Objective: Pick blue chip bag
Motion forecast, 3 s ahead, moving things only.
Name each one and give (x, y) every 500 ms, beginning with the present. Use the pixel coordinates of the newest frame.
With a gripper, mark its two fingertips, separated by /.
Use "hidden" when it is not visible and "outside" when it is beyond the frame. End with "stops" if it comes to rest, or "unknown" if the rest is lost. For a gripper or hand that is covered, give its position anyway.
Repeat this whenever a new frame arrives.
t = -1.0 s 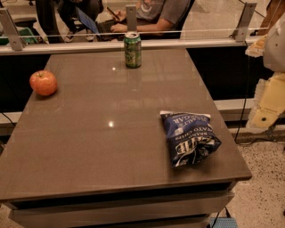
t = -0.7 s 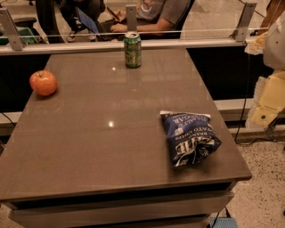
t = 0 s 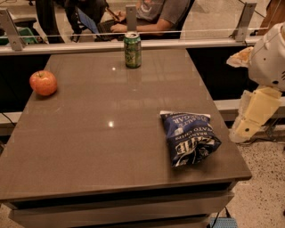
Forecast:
blue chip bag: (189, 137) (189, 137) (189, 137) (189, 136) (187, 131) (187, 129) (187, 124)
robot gripper: (228, 62)/(233, 140) (213, 75)/(221, 155) (198, 91)/(208, 172) (186, 103)/(194, 174) (181, 114)/(184, 160) (181, 114)/(186, 155) (182, 109)/(187, 144)

